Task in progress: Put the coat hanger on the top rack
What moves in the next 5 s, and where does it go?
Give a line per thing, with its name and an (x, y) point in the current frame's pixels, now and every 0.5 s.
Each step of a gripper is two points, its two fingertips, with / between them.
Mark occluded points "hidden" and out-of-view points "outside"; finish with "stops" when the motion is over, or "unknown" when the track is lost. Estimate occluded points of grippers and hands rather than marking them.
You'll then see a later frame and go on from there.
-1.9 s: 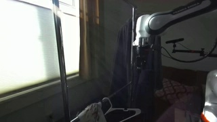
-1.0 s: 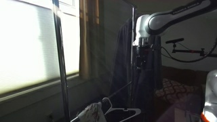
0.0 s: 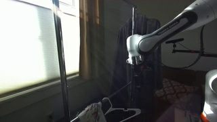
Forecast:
black coat hanger: (107, 112) (107, 112) (107, 112) (107, 112) (107, 112) (107, 112) (107, 112) (108, 111) (111, 110) (115, 108) (119, 107)
gripper: (142, 85)/(140, 91) (139, 94)/(137, 99) (135, 107)/(136, 114) (133, 110)/(133, 117) (124, 120)/outside outside outside outside (114, 121)/outside (121, 119)/(121, 120) (135, 115)/(135, 116)

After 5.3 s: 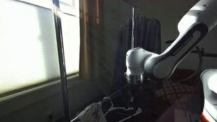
black coat hanger: (120, 106) (124, 104) (128, 103) (133, 96) (133, 83) (126, 68) (111, 58) (104, 47) (100, 34) (96, 20) (93, 10)
gripper: (136, 109)/(135, 110) (134, 100)/(134, 101) (136, 100)/(136, 100) (141, 97)/(141, 97) (146, 83)/(146, 84) (133, 71)/(133, 71) (118, 65)/(117, 65) (115, 57)/(114, 57) (110, 55)/(110, 55) (103, 30)/(102, 30) (103, 8)/(102, 8)

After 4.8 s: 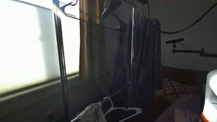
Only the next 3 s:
black coat hanger: (93, 13) (92, 6) (90, 1) (87, 3) (86, 5) (89, 5) (91, 5)
gripper: (104, 15)/(104, 15) (98, 3)/(98, 3) outside (94, 1)/(93, 1) (91, 5)/(90, 5) (94, 6)/(88, 2) outside

